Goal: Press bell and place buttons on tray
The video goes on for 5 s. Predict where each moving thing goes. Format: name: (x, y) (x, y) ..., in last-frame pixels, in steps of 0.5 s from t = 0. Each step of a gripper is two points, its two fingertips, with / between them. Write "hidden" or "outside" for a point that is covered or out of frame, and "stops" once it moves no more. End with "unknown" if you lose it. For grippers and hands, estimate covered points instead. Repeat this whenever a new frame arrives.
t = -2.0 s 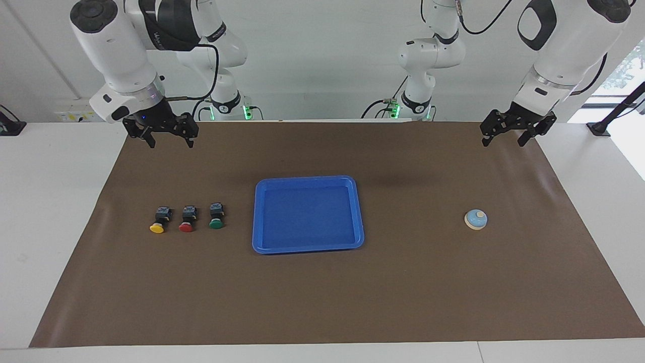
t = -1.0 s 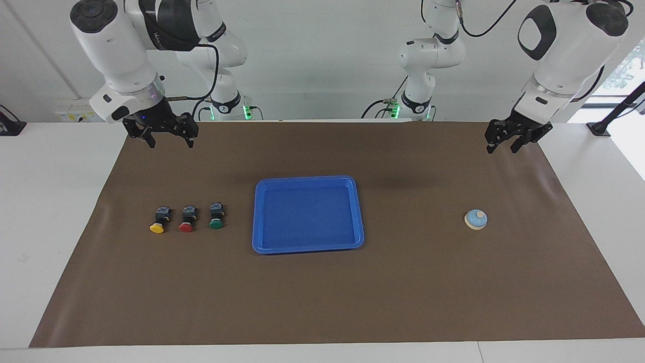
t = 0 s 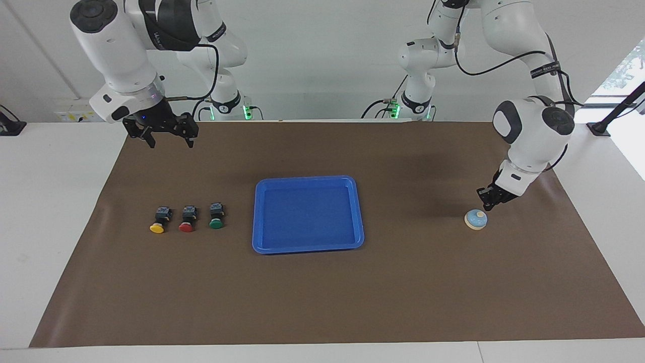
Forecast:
robot's left gripper: (490, 208)/(490, 207) (486, 213)/(487, 213) (483, 212)/(486, 212) (484, 183)/(510, 181) (488, 144)/(519, 142) (484, 143)/(514, 141) (482, 145)/(513, 143) (482, 145)/(512, 143) (471, 144)/(503, 143) (473, 144)/(504, 143) (477, 142)/(508, 141)
robot's right gripper: (154, 145)/(189, 145) (154, 145)/(189, 145) (154, 145)/(189, 145) (154, 145)/(189, 145) (154, 145)/(189, 145) (154, 145)/(189, 145) (154, 145)/(189, 145) (154, 145)/(189, 145) (155, 142)/(190, 142) (138, 152)/(174, 152) (130, 201)/(162, 202)

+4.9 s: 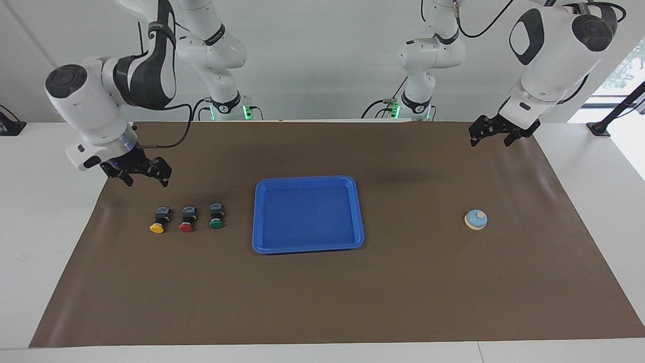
yellow push button: (160, 220) (160, 220) (160, 220) (160, 220) (161, 220) (205, 217) (259, 215) (275, 215) stops
robot's right gripper: (131, 184)/(164, 185) (137, 217)/(167, 218) (141, 216)/(169, 218) (149, 217)/(176, 218) (157, 217)/(171, 217) (177, 215)/(191, 214) (268, 210)/(280, 209) (268, 212)/(280, 211) (246, 211)/(275, 209) (196, 218)/(226, 217) (171, 213)/(200, 211)

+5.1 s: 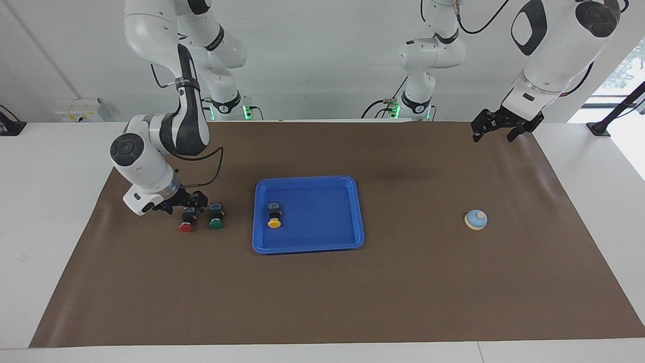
red push button: (187, 219) (187, 219) (187, 219) (188, 220) (203, 218) (248, 210) (290, 207) (295, 210) stops
robot's right gripper: (171, 212)/(200, 210) (174, 212)/(202, 211) (174, 215)/(199, 214) (181, 217)/(194, 216) (183, 217)/(196, 216) (252, 203)/(265, 203) (288, 204)/(300, 204) (290, 208)/(302, 207) (276, 206)/(303, 205) (210, 219)/(241, 217) (200, 218)/(229, 217)

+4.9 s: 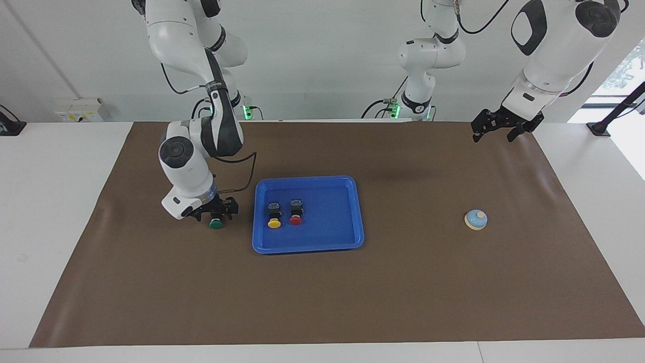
green push button: (216, 216) (216, 216) (216, 216) (222, 217) (279, 206) (309, 205) (322, 208) stops
robot's right gripper: (200, 219)/(229, 217) (199, 213)/(227, 212) (199, 213)/(225, 212) (213, 214)/(225, 214) (269, 203)/(282, 201) (314, 202)/(326, 201) (316, 208)/(328, 207) (310, 207)/(326, 205) (276, 192)/(308, 189) (205, 165)/(242, 161) (174, 149)/(210, 148)

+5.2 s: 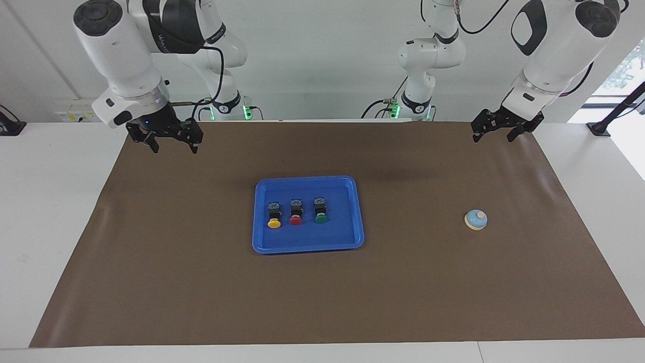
robot's left gripper: (478, 138)/(510, 137) (478, 138)/(510, 137) (478, 138)/(510, 137) (478, 138)/(510, 137) (478, 138)/(510, 137) (491, 155)/(504, 154) (494, 185)/(494, 185) (489, 208)/(489, 207) (486, 215)/(486, 215) (486, 211)/(487, 211) (492, 181)/(512, 179)

